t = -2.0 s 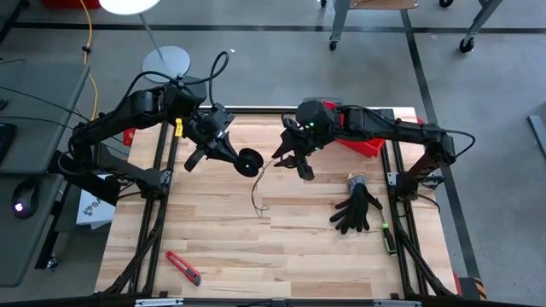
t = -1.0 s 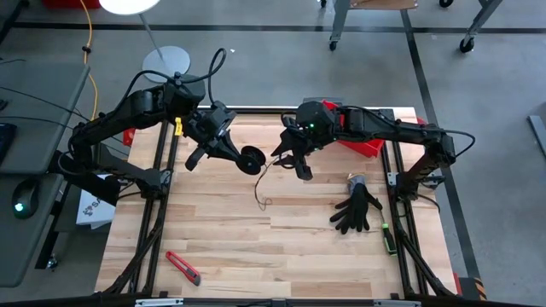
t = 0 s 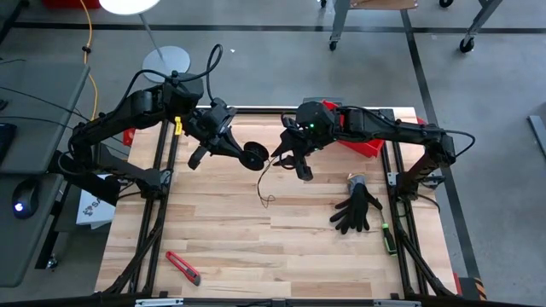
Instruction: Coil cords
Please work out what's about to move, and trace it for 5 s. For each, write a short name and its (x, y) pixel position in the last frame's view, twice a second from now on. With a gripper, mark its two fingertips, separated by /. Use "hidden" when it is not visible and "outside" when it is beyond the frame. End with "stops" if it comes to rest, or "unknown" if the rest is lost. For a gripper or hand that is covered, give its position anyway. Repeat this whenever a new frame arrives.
black wire spool: (254, 156) (255, 154) (245, 140) (213, 87) (206, 73) (206, 59) (207, 57) (209, 59) (216, 62) (233, 66) (251, 71)
thin wire cord: (261, 182) (259, 182) (253, 171) (243, 119) (254, 132) (260, 130) (263, 131) (252, 136) (245, 140) (258, 140) (270, 139)
robot's left gripper: (243, 156)/(243, 156) (245, 155)/(245, 155) (236, 143)/(236, 143) (199, 91)/(199, 91) (198, 81)/(198, 81) (198, 67)/(198, 67) (198, 62)/(198, 62) (199, 63)/(199, 63) (201, 65)/(201, 65) (206, 67)/(206, 67) (229, 69)/(229, 69)
robot's right gripper: (274, 165)/(272, 158) (272, 164)/(271, 161) (275, 157)/(274, 157) (281, 170)/(281, 170) (292, 187)/(292, 187) (311, 200)/(311, 200) (320, 219)/(320, 219) (322, 230)/(324, 226) (316, 222)/(318, 214) (286, 165)/(289, 159) (274, 126)/(274, 120)

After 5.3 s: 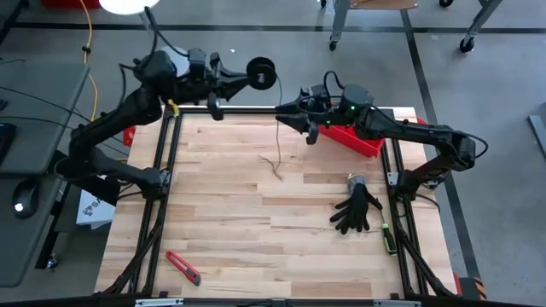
black wire spool: (261, 73) (257, 68) (253, 63) (250, 59) (249, 55) (248, 52) (261, 51) (275, 65) (284, 88) (262, 106) (248, 107)
thin wire cord: (277, 139) (274, 129) (272, 119) (270, 114) (268, 112) (269, 115) (263, 120) (257, 124) (253, 128) (257, 130) (259, 129)
robot's left gripper: (250, 77)/(250, 77) (247, 70)/(247, 70) (244, 71)/(244, 71) (242, 63)/(242, 63) (240, 59)/(240, 59) (240, 58)/(240, 58) (253, 57)/(253, 57) (269, 66)/(269, 66) (276, 87)/(276, 87) (257, 109)/(257, 109) (239, 109)/(239, 109)
robot's right gripper: (275, 117)/(275, 110) (276, 114)/(276, 106) (280, 100)/(281, 92) (272, 101)/(273, 93) (266, 100)/(268, 91) (267, 94)/(268, 90) (260, 104)/(260, 104) (258, 106)/(258, 106) (254, 103)/(254, 103) (257, 94)/(257, 94) (260, 87)/(260, 87)

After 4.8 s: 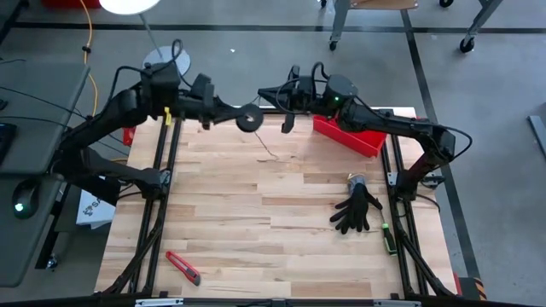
black wire spool: (249, 118) (246, 90) (245, 80) (243, 72) (241, 65) (238, 64) (236, 63) (235, 61) (236, 61) (236, 61) (242, 60)
thin wire cord: (259, 131) (259, 125) (261, 122) (262, 118) (264, 115) (262, 115) (260, 113) stops
robot's left gripper: (243, 118)/(243, 118) (238, 92)/(238, 92) (238, 81)/(238, 81) (236, 75)/(236, 75) (233, 67)/(233, 67) (229, 67)/(229, 67) stops
robot's right gripper: (259, 89)/(259, 89) (261, 88)/(261, 88) (259, 97)/(262, 91) (260, 103)/(263, 96) (261, 104)/(263, 98) (264, 98)/(264, 96) stops

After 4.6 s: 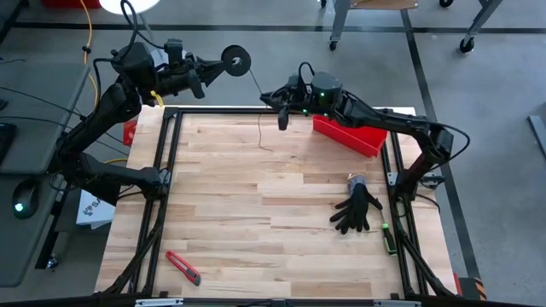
black wire spool: (236, 61) (243, 60) (258, 67) (273, 85) (266, 102) (242, 115) (240, 90) (238, 78) (237, 72) stops
thin wire cord: (260, 112) (259, 110) (251, 120) (248, 128) (248, 129) (253, 119) (256, 122) (259, 110) (260, 110) (262, 108) (265, 108)
robot's left gripper: (228, 63)/(228, 63) (228, 63)/(228, 64) (250, 62)/(250, 62) (267, 81)/(267, 80) (258, 100)/(258, 100) (234, 114)/(234, 114) (232, 86)/(232, 86) (231, 70)/(231, 70) (231, 69)/(231, 69) (232, 66)/(232, 66) (235, 68)/(235, 68)
robot's right gripper: (260, 98)/(261, 97) (261, 98)/(261, 97) (251, 109)/(251, 109) (251, 102)/(251, 102) (251, 95)/(251, 95) (253, 93)/(253, 93) (254, 93)/(254, 93) (253, 104)/(255, 98) (255, 98)/(258, 90) stops

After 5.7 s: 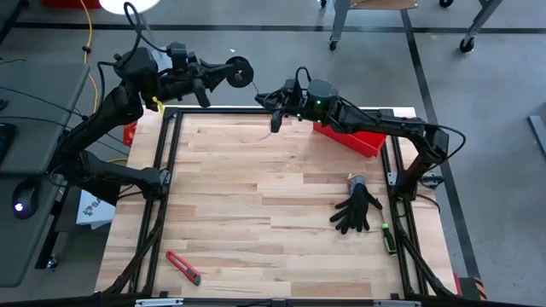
black wire spool: (239, 72) (246, 68) (265, 73) (273, 88) (264, 104) (247, 112) (240, 101) (239, 88) (235, 73) (239, 79) (239, 77)
thin wire cord: (265, 112) (256, 112) (257, 119) (259, 119) (261, 119) (261, 117) (263, 113) (262, 108) (256, 103) (259, 105) (260, 106)
robot's left gripper: (232, 67)/(232, 67) (240, 64)/(240, 64) (250, 57)/(250, 57) (272, 76)/(272, 76) (261, 100)/(261, 100) (240, 106)/(240, 106) (233, 94)/(233, 94) (233, 78)/(234, 78) (233, 70)/(233, 70) stops
robot's right gripper: (256, 98)/(256, 96) (246, 113)/(246, 113) (247, 107)/(247, 107) (249, 102)/(249, 102) (250, 95)/(250, 95) (252, 93)/(252, 93) (253, 93)/(253, 93) (253, 96)/(253, 95) (252, 105)/(256, 98) stops

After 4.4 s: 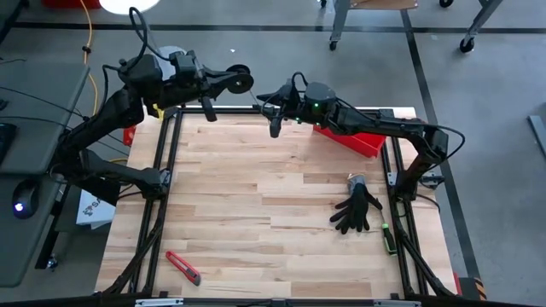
black wire spool: (239, 79) (239, 77) (251, 82) (263, 95) (262, 116) (245, 114) (242, 96) (251, 116) (259, 136) (266, 147) (268, 145)
thin wire cord: (258, 105) (260, 105) (255, 113) (250, 118) (252, 113) (260, 110) (265, 104) (277, 122) (290, 141) (293, 150) (288, 148)
robot's left gripper: (236, 74)/(236, 74) (235, 72)/(235, 72) (241, 67)/(241, 68) (260, 83)/(260, 83) (261, 104)/(261, 104) (243, 106)/(243, 106) (239, 82)/(239, 82) (234, 83)/(234, 83) (249, 130)/(249, 130) (257, 143)/(259, 145) (266, 138)/(268, 140)
robot's right gripper: (253, 105)/(257, 97) (254, 106)/(256, 101) (249, 112)/(249, 112) (248, 108)/(248, 108) (251, 98)/(251, 98) (254, 96)/(254, 96) (257, 92)/(257, 92) (258, 92)/(261, 87) (271, 129)/(274, 123) (280, 147)/(283, 140) (279, 150)/(281, 143)

